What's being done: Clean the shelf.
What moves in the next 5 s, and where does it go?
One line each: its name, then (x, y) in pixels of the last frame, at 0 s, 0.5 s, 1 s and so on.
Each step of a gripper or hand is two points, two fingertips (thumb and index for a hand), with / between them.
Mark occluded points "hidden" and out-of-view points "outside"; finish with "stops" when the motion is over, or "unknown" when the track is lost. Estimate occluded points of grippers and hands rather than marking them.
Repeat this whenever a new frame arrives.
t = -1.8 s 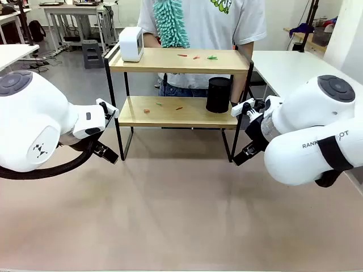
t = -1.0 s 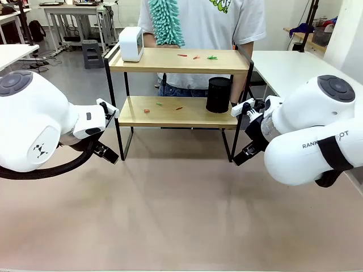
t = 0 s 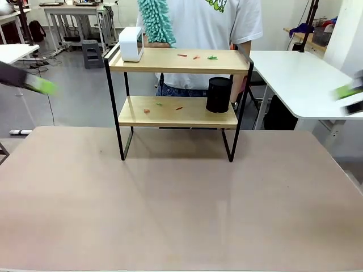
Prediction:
turquoise microfiber duster: (154, 16) (138, 15) (118, 23) (94, 45) (75, 63) (77, 64) (75, 61) (74, 61) (75, 61) (77, 62) (78, 64)
hand on the left: (159, 40)/(170, 46) (148, 37)/(149, 43) (134, 37)/(129, 44) (114, 41)/(110, 50) (98, 44)/(95, 54) stops
hand on the right: (227, 119)/(227, 128) (225, 119)/(226, 128) (224, 119)/(224, 128) (223, 119)/(222, 128) stops
robot's left gripper: (68, 100)/(60, 96) outside outside outside outside outside (1, 27)/(11, 60) (44, 45)/(46, 74) (59, 57)/(60, 86) (63, 64)/(63, 83) (68, 73)/(68, 77)
robot's right gripper: (333, 115)/(322, 100) outside outside outside stops

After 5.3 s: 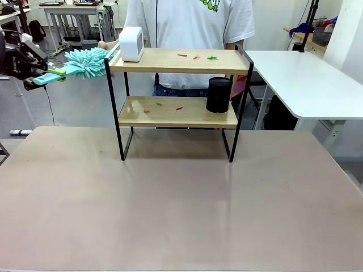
turquoise microfiber duster: (78, 65) (51, 67) (17, 93) (18, 120) (15, 115) (15, 115) (16, 84) (43, 36) (93, 35) (99, 37) (116, 37)
white box-shaped device: (132, 44) (132, 44) (132, 44) (132, 44) (139, 30) (156, 9) (165, 10) (164, 10) (166, 7) (179, 4) (190, 3)
hand on the left: (99, 44)/(98, 56) (110, 97)/(112, 108) (135, 113)/(132, 121) (141, 80)/(127, 74) (141, 27)/(130, 9) (137, 16)/(154, 14) (157, 12)/(169, 12) (157, 13)/(169, 11) (158, 7)/(171, 6) (172, 2)/(184, 3) (184, 0)/(196, 1)
hand on the right: (220, 119)/(219, 129) (216, 119)/(214, 128) (210, 119)/(209, 128) (211, 119)/(210, 128) (215, 119)/(214, 128) (216, 119)/(215, 128) (211, 119)/(210, 128) (208, 119)/(207, 128) (210, 119)/(209, 128) (216, 119)/(214, 128) (222, 119)/(221, 128)
robot's left gripper: (68, 75)/(68, 79) (28, 73)/(28, 77) outside outside outside outside outside outside (82, 58)/(80, 61) (84, 61)/(81, 64) (110, 55)/(107, 58)

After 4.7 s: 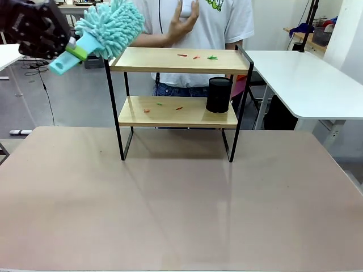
turquoise microfiber duster: (102, 35) (126, 39) (150, 44) (180, 52) (181, 59) (150, 59) (127, 52) (38, 36) (36, 66) (52, 100) (52, 100)
white box-shaped device: (187, 3) (192, 2) (198, 3) (202, 5) (204, 6) (204, 6) (202, 6) (198, 6) (167, 24) (136, 43) (136, 43)
black cylindrical cup: (219, 95) (219, 95) (219, 95) (219, 95) (219, 95) (219, 95) (219, 95) (219, 95) (219, 95) (218, 89) (211, 58)
long red scrap: (182, 56) (182, 56) (182, 56) hidden hidden (223, 186) stops
small orange scrap: (196, 57) (196, 57) (196, 57) (213, 62) (228, 112) (226, 180) stops
crumpled green scrap: (212, 58) (212, 58) (212, 58) (224, 60) (253, 117) (280, 199) (284, 200) stops
hand on the left: (180, 1)/(193, 2) (186, 0)/(199, 1) (191, 1)/(204, 3) (195, 2)/(207, 5) (196, 4)/(208, 7) (196, 4)/(208, 8) (195, 4)/(206, 8) (192, 4)/(203, 8) (169, 21)/(168, 16) (147, 44)/(135, 31) (149, 71)/(140, 66)
hand on the right: (219, 119)/(218, 128) (224, 119)/(223, 128) (227, 119)/(227, 128) (227, 119)/(228, 128) (227, 119)/(228, 128) (227, 119)/(228, 128) (227, 119)/(228, 127) (228, 118)/(229, 127) (220, 97)/(215, 102) (210, 71)/(202, 72) (207, 46)/(202, 47)
robot's left gripper: (86, 60)/(83, 63) (125, 57)/(121, 60) (144, 57)/(140, 59) (177, 67)/(173, 69) (167, 72)/(163, 74) (82, 59)/(82, 62) (84, 55)/(84, 59) outside (30, 125)/(27, 126) (30, 121)/(27, 122) (30, 124)/(27, 126)

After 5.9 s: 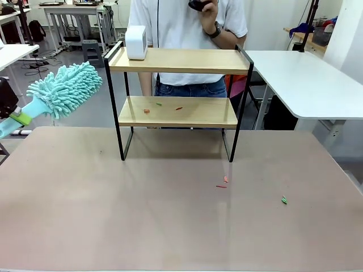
turquoise microfiber duster: (51, 99) (31, 144) (52, 158) (105, 140) (111, 137) (116, 124) (119, 112) (125, 110) (139, 113) (149, 132) (146, 147)
black cylindrical cup: (200, 2) (196, 6) (194, 3) (197, 3) (214, 2) (224, 2) stops
wide orange scrap: (146, 111) (146, 111) (146, 111) hidden hidden hidden (146, 111) (148, 111) (161, 113) hidden hidden
short red scrap: (179, 108) (179, 108) (179, 108) (179, 108) (179, 108) (179, 108) (179, 108) (179, 108) (179, 108) (199, 138) (225, 177)
hand on the left: (152, 120)/(150, 128) (149, 119)/(146, 128) (150, 120)/(149, 128) (152, 120)/(151, 128) (162, 120)/(163, 128) (169, 120)/(168, 128) stops
hand on the right: (202, 1)/(204, 2) (199, 2)/(196, 6) (196, 0)/(193, 3) (199, 1)/(197, 5) (217, 0)/(215, 2) (227, 0)/(225, 2) stops
robot's left gripper: (30, 124)/(27, 126) outside outside (68, 174)/(66, 173) (83, 169)/(80, 169) (92, 156)/(89, 157) (107, 138)/(103, 139) (116, 137)/(112, 138) (127, 135)/(124, 136) (138, 142)/(135, 142) (96, 167)/(96, 166)

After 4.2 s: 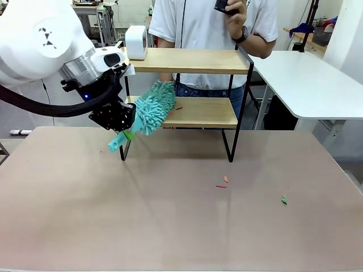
turquoise microfiber duster: (146, 114) (152, 144) (131, 130) (94, 88) (64, 84) (34, 81) (10, 78) (10, 77) (10, 77) (22, 63) (33, 48)
black cylindrical cup: (226, 3) (227, 2) (226, 2) (225, 3) (224, 3) (223, 3) (221, 11) (216, 53) (210, 94) stops
wide orange scrap: (170, 114) hidden hidden (205, 170) stops
short red scrap: (179, 108) (212, 157) (225, 177) stops
hand on the right: (229, 0)/(227, 2) (230, 0)/(228, 2) (229, 0)/(227, 3) (227, 0)/(225, 3) (226, 0)/(223, 4) (224, 0)/(222, 5) (221, 8)/(221, 13) (209, 51)/(221, 54) (197, 93)/(222, 95) (210, 102)/(227, 107) (223, 112)/(231, 119)
robot's left gripper: (133, 139)/(129, 139) (134, 148)/(131, 148) (82, 161)/(83, 161) (24, 136)/(28, 136) outside outside outside outside outside outside outside
robot's right gripper: outside outside outside outside outside outside outside outside outside outside (327, 74)/(331, 43)

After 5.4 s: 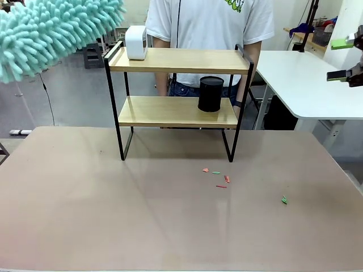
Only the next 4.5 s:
turquoise microfiber duster: (43, 37) (120, 125) (141, 122) (141, 109) (141, 106) (142, 105) (143, 107) (160, 100) (223, 66) (337, 10)
robot's left gripper: outside outside outside/(4, 146) (22, 116)/(27, 122) (28, 114)/(33, 121) (28, 113)/(33, 119) (32, 114)/(37, 121) (31, 90)/(47, 113) outside outside/(21, 72)
robot's right gripper: (324, 77)/(329, 47) (292, 69)/(294, 40) (233, 85)/(237, 51) (225, 124)/(233, 90) (225, 122)/(230, 104) (225, 116)/(227, 111) (225, 116)/(227, 110) (227, 114)/(229, 108) (269, 78)/(272, 71) outside

